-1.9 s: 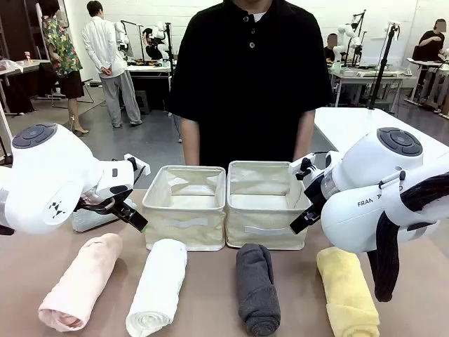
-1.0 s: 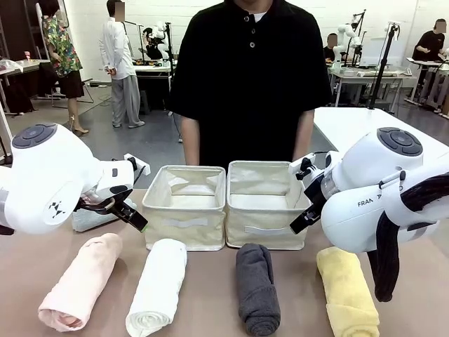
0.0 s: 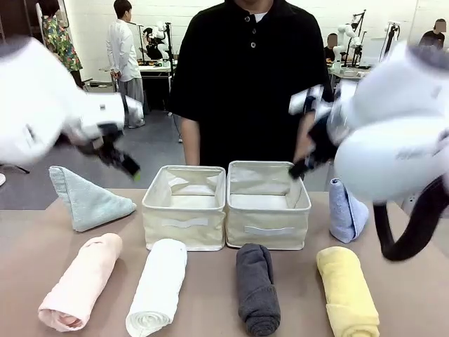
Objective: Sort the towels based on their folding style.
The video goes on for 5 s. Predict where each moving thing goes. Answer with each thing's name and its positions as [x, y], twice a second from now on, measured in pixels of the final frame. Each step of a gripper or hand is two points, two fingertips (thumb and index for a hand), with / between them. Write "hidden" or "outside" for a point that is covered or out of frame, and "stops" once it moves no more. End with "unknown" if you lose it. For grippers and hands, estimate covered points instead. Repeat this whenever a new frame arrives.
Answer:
pink rolled towel: [81, 282] [81, 282] [81, 282] [81, 282] [81, 282] [81, 282] [81, 282] [91, 273] [141, 229] [190, 184] [236, 154]
hand on the left: outside outside outside outside outside outside outside [121, 261]/[67, 273] [161, 219]/[123, 231] [200, 177]/[179, 190] [240, 149]/[234, 162]
robot's left gripper: [137, 181]/[113, 166] [127, 107]/[97, 91] [126, 108]/[100, 96] [2, 29]/[19, 47] outside outside outside outside outside outside [52, 160]/[50, 155]
robot's right gripper: [319, 163]/[291, 179] [340, 78]/[302, 93] [340, 93]/[303, 107] [424, 46]/[409, 29] outside outside outside outside stops

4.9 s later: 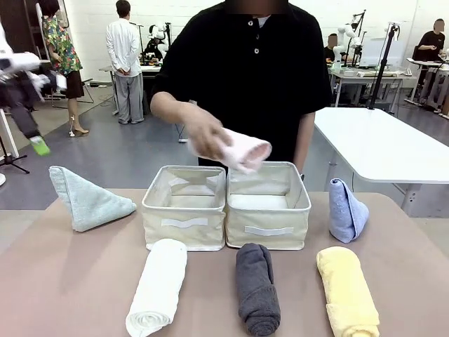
pink rolled towel: [230, 149] [258, 173] [260, 194] stops
mint triangular folded towel: [88, 201] [88, 201] [88, 201] [88, 201] [88, 201] [88, 201] [77, 179] [60, 142] [52, 123] [37, 128] [15, 150]
hand on the left: [232, 144]/[223, 157] [270, 168]/[280, 182] [270, 186]/[274, 195] [255, 155]/[261, 160] outside outside outside outside [213, 150]/[213, 157] [199, 217]/[176, 229] [186, 256]/[148, 275]
robot's left gripper: [43, 154]/[43, 151] [51, 166]/[49, 154] [50, 169]/[49, 158] [60, 179]/[60, 168] [61, 196]/[61, 185] [61, 192]/[61, 185] [60, 188]/[60, 186] [31, 137]/[32, 135] [8, 97]/[10, 95] [13, 105]/[15, 104] outside

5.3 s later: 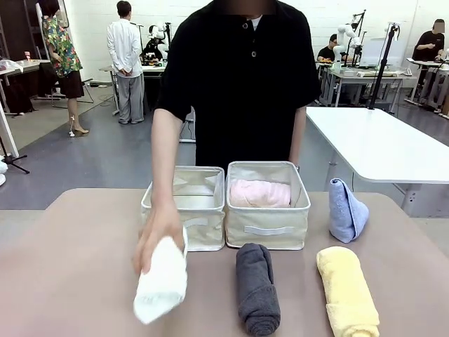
white rolled towel: [163, 272] [229, 179] [259, 183] [264, 204] stops
mint triangular folded towel: [1, 166] [4, 164] [55, 132] [121, 131] [149, 139] [169, 154] [171, 173] [172, 191] [175, 204] [176, 209] [175, 209]
hand on the left: [183, 250]/[145, 272] [233, 165]/[235, 178] [273, 175]/[279, 188] [271, 190]/[279, 205] [257, 183]/[263, 196] outside outside outside outside outside outside
hand on the right: outside outside outside outside outside outside outside outside outside [272, 159]/[274, 171] [274, 149]/[271, 162]
robot's left gripper: outside outside outside [90, 111]/[92, 109] [121, 119]/[123, 117] [141, 133]/[143, 132] [149, 156]/[151, 155] [151, 178]/[153, 177] [154, 191]/[156, 189] [156, 196]/[162, 191] [154, 197]/[163, 188]

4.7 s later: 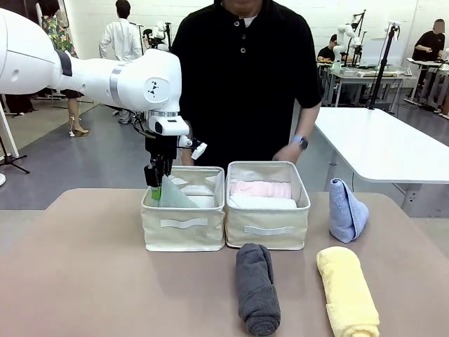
dark gray rolled towel: [257, 289] [257, 289] [258, 249] [259, 209] [260, 169] [264, 192] [265, 214] hidden hidden hidden hidden
hand on the right: [272, 159]/[274, 171] [275, 142]/[269, 157] [271, 146]/[265, 165] [267, 151]/[262, 174] [262, 155]/[258, 183] [250, 183]/[257, 202] [255, 205]/[265, 218] outside outside outside outside
robot's left gripper: [156, 199]/[161, 193] [153, 199]/[164, 188] [149, 190]/[162, 178] [76, 129]/[92, 118] outside/[6, 112] outside/[1, 104] outside/[2, 105] outside outside outside outside
robot's right gripper: outside outside outside outside outside outside outside outside outside [437, 151]/[414, 149] [413, 159]/[389, 160]

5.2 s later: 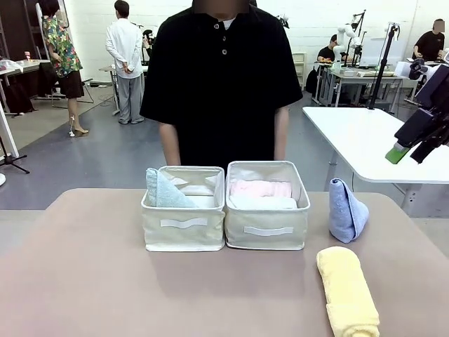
yellow rolled towel: [347, 295] [347, 295] [342, 288] [328, 269] [314, 251] [301, 233] [287, 215] [273, 196] [263, 181] stops
hand on the right: outside [268, 147]/[267, 152] [290, 147]/[292, 161] [282, 152]/[287, 166] [275, 157]/[281, 171] [267, 162]/[275, 176] [259, 167]/[269, 181] [251, 172]/[264, 186] [250, 166]/[258, 179] [264, 137]/[255, 147] outside
robot's right gripper: [415, 160]/[391, 160] [408, 158]/[384, 159] [389, 148]/[363, 156] outside/[430, 136] outside/[430, 136] outside/[430, 136] outside outside/[427, 139] [404, 139]/[380, 154] [395, 151]/[364, 160] [383, 166]/[349, 173]

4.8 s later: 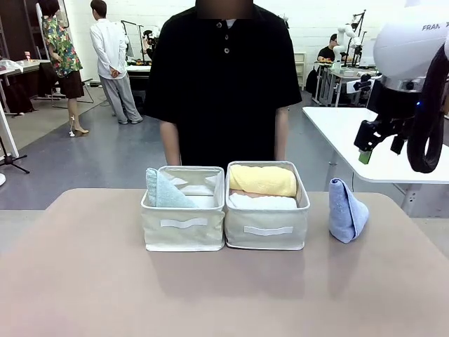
blue triangular folded towel: [347, 212] [347, 212] [347, 212] [347, 212] [347, 212] [347, 212] [347, 212] [347, 213] [363, 189] [387, 150] [394, 133]
robot's right gripper: [394, 152]/[364, 162] [355, 182]/[318, 181] [362, 178]/[327, 174] [356, 187]/[322, 181] [355, 194]/[323, 188] [352, 199]/[324, 194] [344, 201]/[328, 198] [341, 201]/[334, 199] [348, 193]/[341, 193] [406, 110]/[395, 112] [406, 110]/[395, 112]

